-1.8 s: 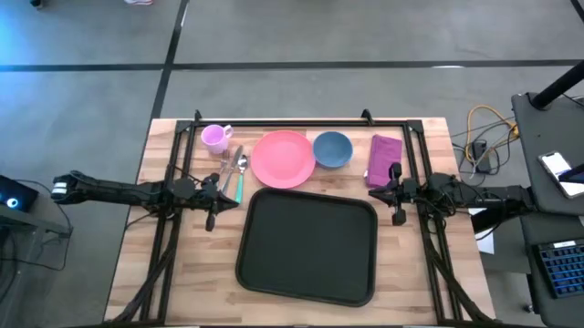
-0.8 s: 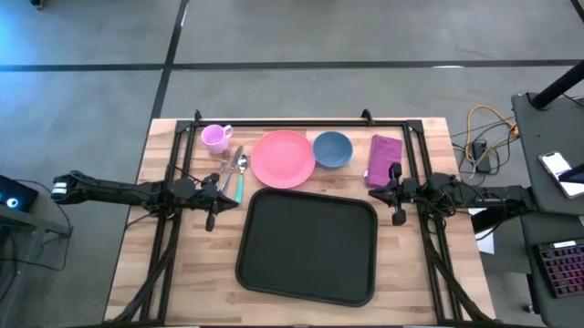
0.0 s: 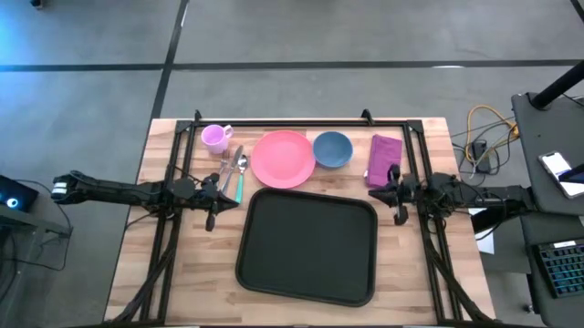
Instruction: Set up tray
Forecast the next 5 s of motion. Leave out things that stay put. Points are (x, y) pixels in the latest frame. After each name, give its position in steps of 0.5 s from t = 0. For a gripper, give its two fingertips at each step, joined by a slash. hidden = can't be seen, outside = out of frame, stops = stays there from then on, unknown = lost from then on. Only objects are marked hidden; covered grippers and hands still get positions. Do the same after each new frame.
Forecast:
robot's left gripper: (238, 207)/(238, 207) (238, 207)/(238, 207) (242, 200)/(242, 200) (241, 179)/(241, 179) (243, 177)/(243, 177) (243, 171)/(243, 171) (246, 170)/(248, 173) (213, 153)/(220, 156) (216, 156)/(223, 159) (220, 163)/(226, 167) (227, 174)/(234, 179)
robot's right gripper: (369, 193)/(369, 193) (383, 160)/(382, 160) (386, 149)/(386, 149) (386, 136)/(386, 136) (389, 125)/(389, 126) (366, 135)/(367, 135) (357, 150)/(364, 149) (331, 164)/(339, 160) (316, 155)/(323, 150) (325, 161)/(332, 156) (342, 173)/(350, 168)

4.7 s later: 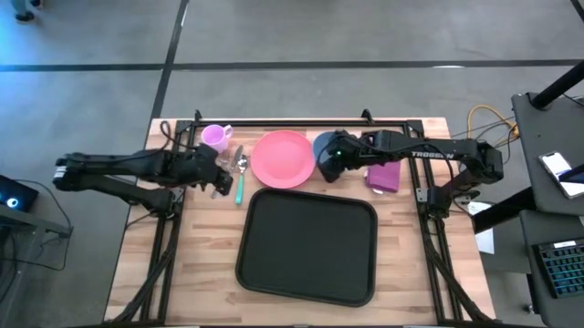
robot's left gripper: (223, 169)/(230, 173) (230, 177)/(236, 182) (236, 188)/(241, 194) (241, 201)/(246, 206) (242, 204)/(247, 209) (244, 204)/(248, 209) (251, 186)/(256, 192) (262, 160)/(267, 167) (259, 161)/(263, 169) stops
robot's right gripper: (332, 164)/(339, 159) (346, 187)/(354, 182) (354, 207)/(359, 200) (353, 209)/(357, 200) (348, 203)/(351, 194) (340, 187)/(344, 178) (304, 185)/(312, 185) (299, 183)/(307, 186) (303, 174)/(310, 178) (298, 168)/(305, 173) (302, 167)/(306, 170)

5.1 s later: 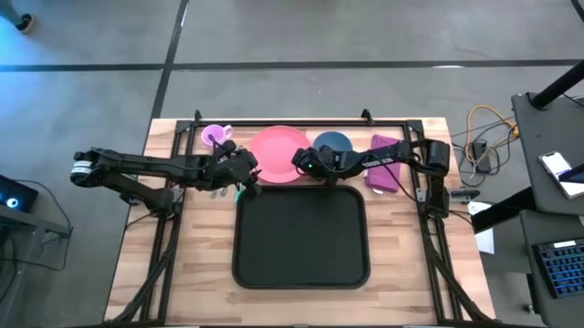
purple mug: (215, 138) (215, 138) (215, 138) (215, 138) (215, 138) (215, 137) (216, 134) (233, 150) (249, 177) (257, 198) (257, 200)
robot's left gripper: (257, 162)/(261, 169) (248, 165)/(253, 172) (222, 143)/(230, 148) (216, 139)/(225, 146) (217, 142)/(225, 150) (218, 140)/(219, 141) (216, 136)/(216, 136) (238, 154)/(238, 154) (251, 183)/(251, 183) (260, 204)/(260, 204) (260, 210)/(261, 211)
robot's right gripper: (303, 167)/(307, 170) (303, 173)/(306, 175) (296, 180)/(305, 177) (296, 181)/(307, 175) (297, 177)/(308, 171) (297, 178)/(307, 173) (298, 176)/(306, 171) (301, 167)/(310, 162) (304, 173)/(313, 168) (307, 181)/(314, 174) (310, 182)/(321, 181)

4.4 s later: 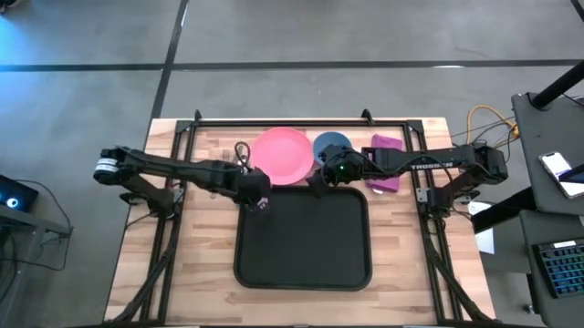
pink plate: (281, 156) (281, 156) (281, 156) (280, 155) (279, 155) (277, 154) (276, 152) (276, 151) (284, 152) (294, 156) (310, 201)
robot's left gripper: (259, 200)/(259, 200) (261, 211)/(261, 211) (258, 205)/(261, 208) (250, 189)/(254, 193) (247, 184)/(251, 188) (245, 183)/(249, 187) (245, 183)/(249, 187) (245, 183)/(249, 187) (245, 183)/(249, 187) (246, 182)/(250, 186) (251, 186)/(255, 190)
robot's right gripper: (306, 180)/(314, 173) (311, 181)/(321, 179) (303, 178)/(315, 179) (299, 173)/(309, 177) (293, 166)/(303, 171) (295, 165)/(302, 170) (298, 167)/(301, 169) (300, 164)/(301, 164) (305, 157)/(305, 157) (321, 156)/(321, 156) (345, 205)/(345, 205)

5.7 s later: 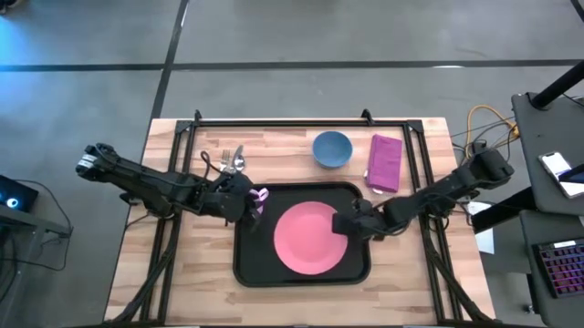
blue bowl: (332, 149) (332, 149) (332, 149) (332, 149) (332, 149) (331, 155) (323, 185) (315, 216) (311, 228) (308, 235) (308, 235)
robot's left gripper: (259, 197)/(263, 202) (259, 196)/(263, 201) (260, 197)/(264, 201) (260, 197)/(264, 202) (260, 198)/(264, 202) (260, 197)/(264, 202) (259, 197)/(263, 201) (260, 205)/(264, 210) (256, 219)/(260, 223) stops
robot's right gripper: (342, 231)/(344, 231) (330, 224)/(340, 219) (327, 182)/(333, 170) (325, 173)/(329, 159) (326, 170)/(329, 160) (328, 164)/(328, 164) (327, 196)/(327, 195) (325, 243)/(325, 243) (315, 254)/(315, 254) (312, 256)/(310, 245) (338, 247)/(338, 237)

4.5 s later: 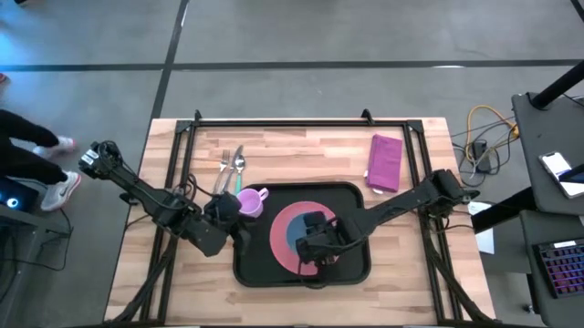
pink plate: (307, 238) (307, 238) (307, 238) (305, 238) (298, 239) (290, 241) stops
blue bowl: (308, 235) (308, 235) (308, 235) (307, 235) (299, 237) (291, 239) stops
robot's right gripper: (312, 256)/(310, 245) (338, 247)/(338, 237) (351, 243)/(351, 233) (345, 246)/(345, 237) (334, 247)/(333, 238) (331, 247)/(330, 237) (340, 244)/(339, 234) (331, 246)/(330, 237) (328, 245)/(327, 236) (330, 239)/(334, 231) (360, 211)/(369, 209)

